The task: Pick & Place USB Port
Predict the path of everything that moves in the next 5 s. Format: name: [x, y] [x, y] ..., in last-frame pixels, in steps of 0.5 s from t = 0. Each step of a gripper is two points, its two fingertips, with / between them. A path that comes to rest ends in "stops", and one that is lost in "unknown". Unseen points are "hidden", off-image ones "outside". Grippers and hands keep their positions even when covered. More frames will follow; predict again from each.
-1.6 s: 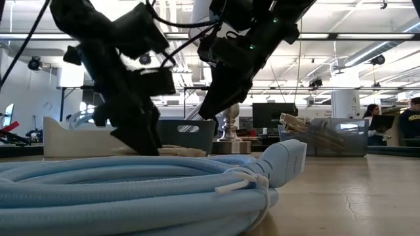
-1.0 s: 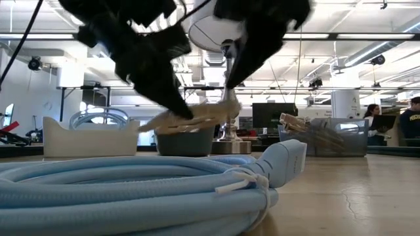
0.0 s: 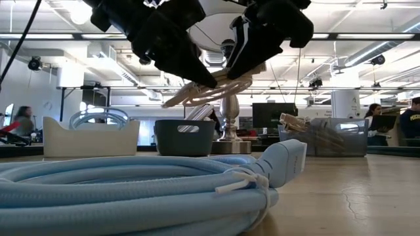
beige coiled USB cable: [214, 87] [228, 93] [246, 97] [282, 92] [318, 87] [333, 95] [335, 110] [337, 126] stops
light blue coiled cable: [131, 194] [131, 194] [131, 194] [131, 194] [131, 194] [131, 194] [131, 194] [131, 194] [134, 194] [137, 194] [141, 194]
robot's left gripper: [214, 83]/[214, 83] [220, 73]/[219, 73] [223, 70]/[221, 69] [220, 75]/[218, 74] [220, 75]/[218, 75] [220, 75]/[218, 75] [220, 75]/[218, 75] [217, 79]/[215, 77] [195, 96]/[186, 86] [189, 139]/[170, 127] [202, 168]/[188, 158]
robot's right gripper: [229, 78]/[226, 75] [231, 80]/[230, 80] [251, 94]/[251, 94] [281, 78]/[282, 78] [310, 56]/[313, 56] [312, 93]/[315, 93] [308, 99]/[315, 99] [288, 79]/[296, 79] [263, 67]/[269, 70] [268, 74]/[275, 79] [280, 77]/[285, 84]

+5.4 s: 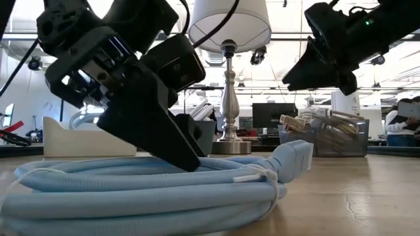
light blue coiled cable: [148, 191] [172, 170] [144, 66] [127, 88] [110, 110] [99, 123] stops
robot's left gripper: [204, 185]/[191, 179] [209, 162]/[208, 162] [151, 53]/[152, 54] [111, 52]/[113, 54] [94, 91]/[99, 96] [108, 88]/[118, 94] [143, 67]/[150, 65] [138, 38]/[142, 36] [121, 27]/[124, 23] [113, 33]/[114, 28] [107, 48]/[107, 43]
robot's right gripper: [283, 83]/[287, 88] [271, 59]/[274, 65] [272, 61]/[275, 67] [273, 63]/[275, 67] [273, 63]/[275, 67] [273, 64]/[275, 67] [273, 64]/[275, 67] [273, 64]/[275, 67] [276, 41]/[277, 44] [307, 19]/[305, 24] [319, 45]/[318, 48]

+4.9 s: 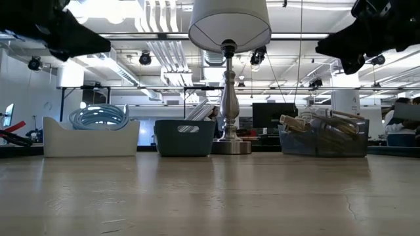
robot's left gripper: [109, 45]/[109, 40] [102, 45]/[102, 40] [104, 35]/[102, 30] [108, 46]/[109, 43] [109, 70]/[108, 68] [108, 77]/[107, 75] stops
robot's right gripper: [317, 46]/[315, 49] [329, 29]/[326, 34] [331, 31]/[328, 35] [331, 35]/[328, 39] [331, 51]/[328, 56] [330, 65]/[327, 68] [330, 69]/[327, 73] stops

